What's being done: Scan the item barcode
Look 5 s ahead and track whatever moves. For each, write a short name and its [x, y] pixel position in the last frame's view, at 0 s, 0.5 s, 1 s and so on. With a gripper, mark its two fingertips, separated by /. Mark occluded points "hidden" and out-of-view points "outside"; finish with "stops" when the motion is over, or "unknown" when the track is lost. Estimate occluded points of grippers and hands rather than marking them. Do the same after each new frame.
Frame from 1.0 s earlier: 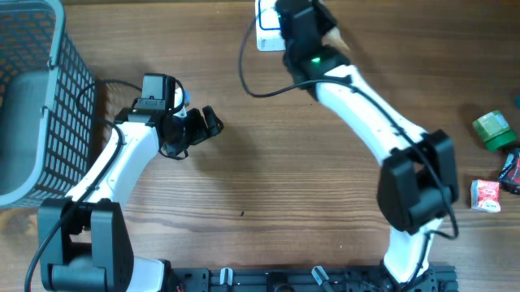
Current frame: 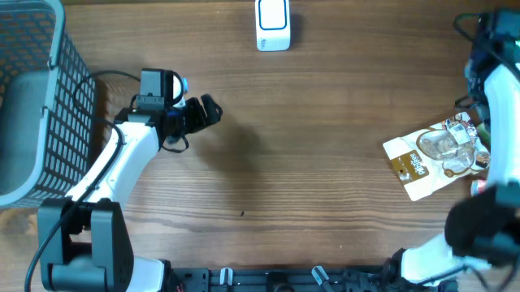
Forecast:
robot's left gripper: [189, 125]/[220, 111] [85, 9]/[151, 19] [8, 128]/[107, 135] [8, 233]/[122, 234] outside [3, 281]/[119, 267] [34, 226]/[132, 224] [105, 157]/[172, 173] [126, 141]/[178, 153] [133, 145]/[181, 154] [138, 149]/[183, 158]
robot's right gripper: [490, 84]/[508, 124] outside outside outside outside [449, 144]/[483, 140] [408, 137]/[438, 150] [418, 143]/[436, 166] [409, 148]/[427, 173] [419, 142]/[437, 164] [416, 140]/[435, 157]

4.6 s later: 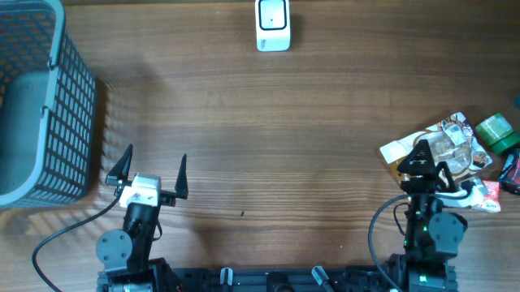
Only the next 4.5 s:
robot's right gripper: [423, 141]/[441, 162] [416, 140]/[435, 157] [416, 140]/[435, 157] [416, 140]/[435, 157] [391, 145]/[432, 153] stops

